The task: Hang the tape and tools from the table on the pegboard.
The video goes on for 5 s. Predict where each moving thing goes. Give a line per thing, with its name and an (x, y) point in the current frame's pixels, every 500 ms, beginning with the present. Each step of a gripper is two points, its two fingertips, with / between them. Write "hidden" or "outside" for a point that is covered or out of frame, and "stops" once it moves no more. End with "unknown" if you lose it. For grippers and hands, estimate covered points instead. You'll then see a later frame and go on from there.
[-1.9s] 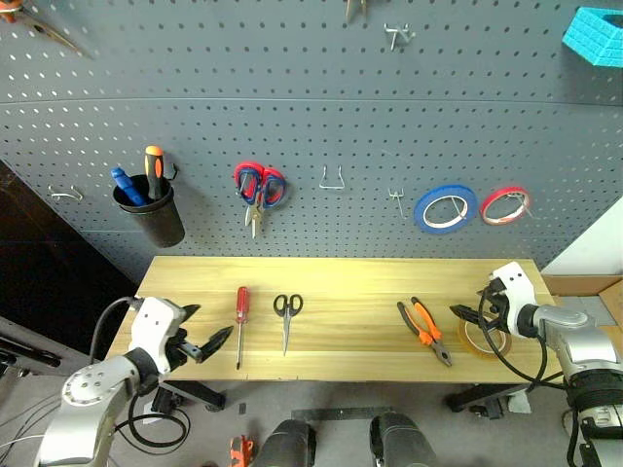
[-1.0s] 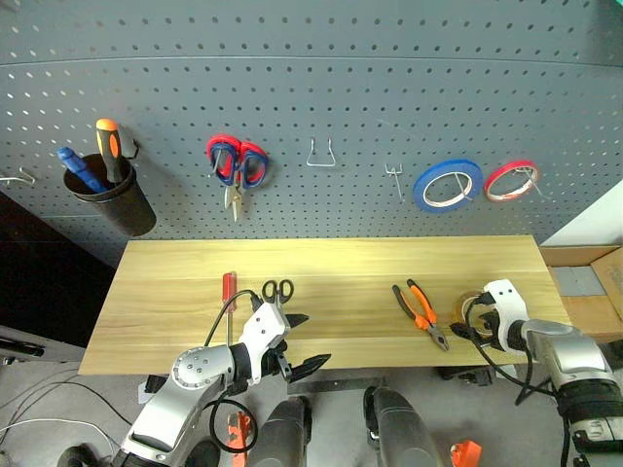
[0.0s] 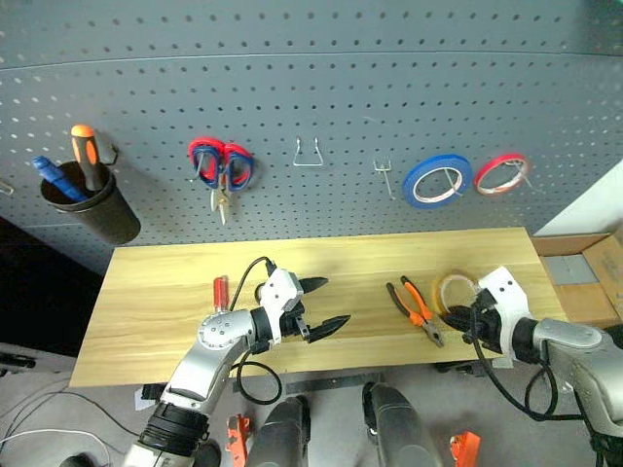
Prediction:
yellow tape roll: (456, 295) (405, 217) (379, 204) (368, 195) (369, 196) (376, 187) (379, 187) (381, 187) hidden (398, 186) (396, 186)
orange and black pliers: (416, 310) (410, 312) (408, 313) (409, 315) (406, 311) (411, 308) (359, 232) (307, 156) (274, 97) (288, 88) (321, 97)
red-handled screwdriver: (221, 312) (217, 320) (217, 324) (219, 325) (218, 325) (221, 317) (223, 316) (225, 314) (229, 311) stops
left gripper: (328, 280)/(350, 316) (310, 260)/(337, 294) (303, 254)/(333, 285) (302, 255)/(331, 286) (294, 298)/(320, 330) (285, 311)/(313, 344) (266, 278)/(302, 307) (247, 245)/(291, 269) (229, 218)/(278, 238) (230, 225)/(279, 243) (231, 227)/(280, 246)
right gripper: (441, 317)/(448, 308) (381, 245)/(392, 236) (357, 230)/(368, 221) (351, 237)/(365, 221) (398, 324)/(417, 299) (400, 321)/(424, 311) (348, 250)/(375, 236) (296, 179)/(326, 161) (261, 121)/(291, 102) (272, 106)/(304, 92) (307, 118)/(339, 101)

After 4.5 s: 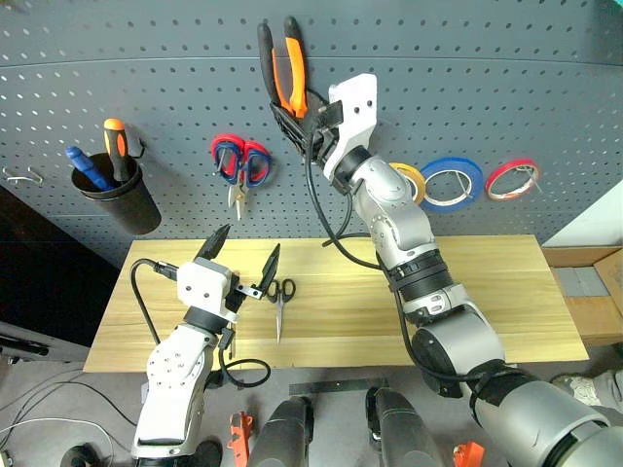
orange and black pliers: (288, 88) (321, 97) (303, 100) (303, 114) (304, 128) (312, 139) (325, 143) (325, 145) stops
small black-handled scissors: (280, 305) (278, 306) (278, 306) (278, 306) (278, 306) (279, 305) (281, 305) (279, 305) (280, 306) (268, 307) (287, 290)
left gripper: (230, 225)/(279, 243) (231, 227)/(280, 246) (232, 226)/(281, 246) (230, 226)/(280, 247) (229, 227)/(278, 247) (234, 253)/(280, 271) (243, 294)/(284, 310) (251, 309)/(294, 318) (261, 307)/(308, 309) (260, 311)/(277, 311) (279, 298)/(288, 299)
right gripper: (272, 106)/(304, 92) (307, 118)/(339, 101) (289, 123)/(322, 101) (291, 135)/(323, 114) (294, 148)/(324, 127) (303, 195)/(335, 165) (325, 269)/(346, 228) (338, 335)/(354, 294) (342, 356)/(357, 318) (346, 341)/(364, 307) (337, 324)/(355, 289)

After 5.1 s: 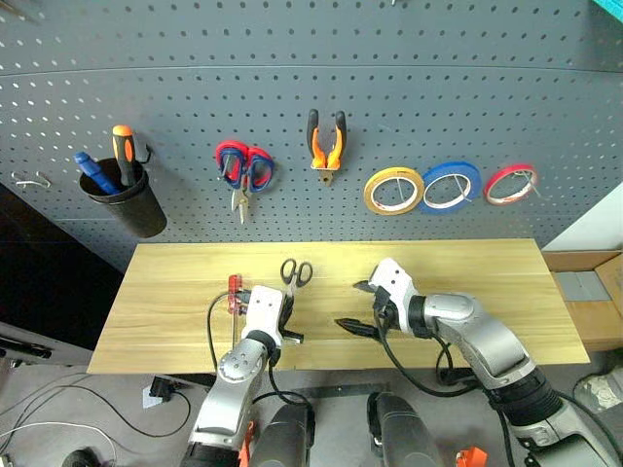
orange and black pliers: (326, 148) (338, 151) (334, 155) (333, 156) (334, 157) (329, 158) (325, 158) (323, 159) (325, 159) stops
small black-handled scissors: (292, 285) (244, 197) (250, 205) (247, 201) (248, 197) (244, 197) (241, 196) (239, 196) (241, 195) stops
red-handled screwdriver: (235, 311) (238, 311) hidden hidden hidden hidden (234, 318) (230, 310) (187, 217) (121, 116) (89, 118)
left gripper: (284, 295)/(292, 296) (239, 215)/(247, 215) (244, 222)/(253, 223) (242, 216)/(252, 217) (243, 213)/(256, 213) (232, 251)/(253, 251) (221, 288)/(251, 288) (224, 296)/(239, 296) (179, 209)/(197, 208) (106, 109)/(135, 110) (72, 107)/(101, 108)
right gripper: (335, 320)/(352, 285) (302, 244)/(327, 204) (300, 244)/(326, 206) (295, 240)/(321, 201) (291, 235)/(317, 196) (298, 262)/(323, 226) (306, 290)/(328, 256) (308, 299)/(329, 265) (282, 264)/(303, 222) (257, 225)/(280, 176) (258, 225)/(281, 177)

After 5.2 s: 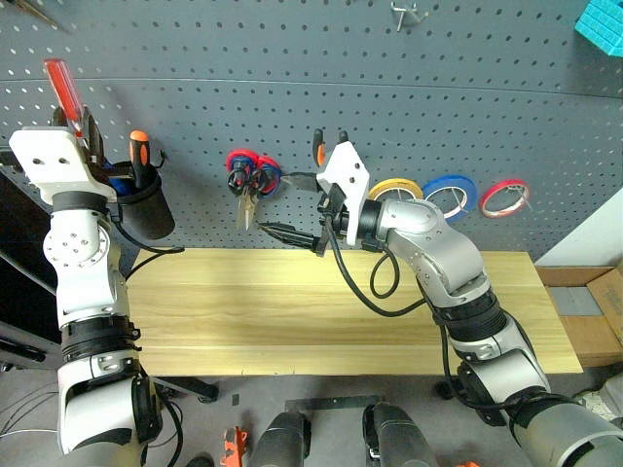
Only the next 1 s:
red-handled screwdriver: (76, 119) (98, 147) (127, 179)
left gripper: (58, 107)/(88, 108) (112, 166)/(144, 169) (179, 235)/(216, 242)
right gripper: (258, 225)/(281, 177) (288, 253)/(308, 211) (325, 288)/(341, 254)

